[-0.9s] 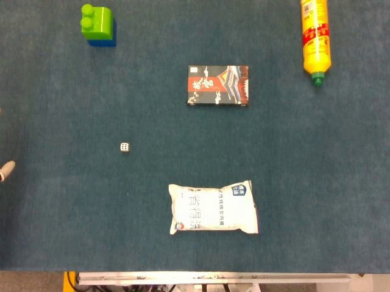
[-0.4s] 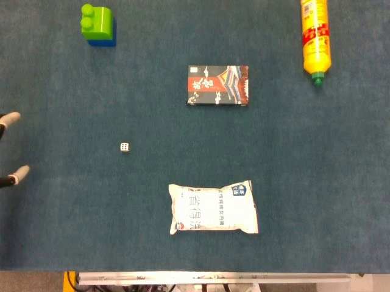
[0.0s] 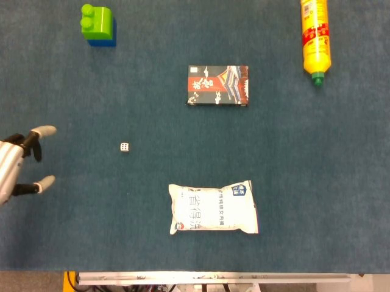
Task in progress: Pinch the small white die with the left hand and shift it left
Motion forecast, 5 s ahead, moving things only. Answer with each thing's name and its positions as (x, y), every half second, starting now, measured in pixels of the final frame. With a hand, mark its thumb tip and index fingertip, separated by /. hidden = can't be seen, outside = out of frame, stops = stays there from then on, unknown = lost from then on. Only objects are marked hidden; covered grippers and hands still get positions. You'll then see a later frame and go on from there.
small white die: (125, 147) (125, 147) (125, 147) (125, 147) (125, 147) (125, 147) (124, 147) (122, 147) (116, 146) (113, 145) (110, 145)
left robot hand: (52, 178)/(54, 130) (82, 189)/(102, 147) (94, 178)/(119, 149) (105, 171)/(133, 150) (113, 171)/(140, 149) (113, 170)/(138, 149) (110, 169)/(134, 148) (104, 168)/(130, 147) (98, 169)/(124, 147) (93, 167)/(118, 145) (88, 168)/(115, 144)

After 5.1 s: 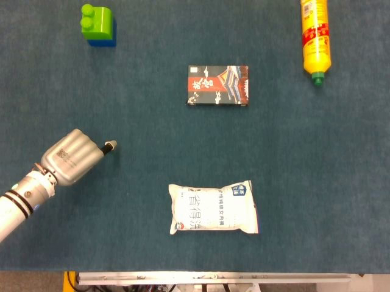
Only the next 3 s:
small white die: (110, 145) (109, 146) (109, 146) (109, 144) (110, 139) (112, 133) (113, 130)
left robot hand: (87, 169)/(115, 144) (83, 177)/(111, 152) (85, 176)/(111, 152) (82, 171)/(108, 148) (83, 167)/(110, 143) (83, 160)/(110, 135) (80, 155)/(110, 128)

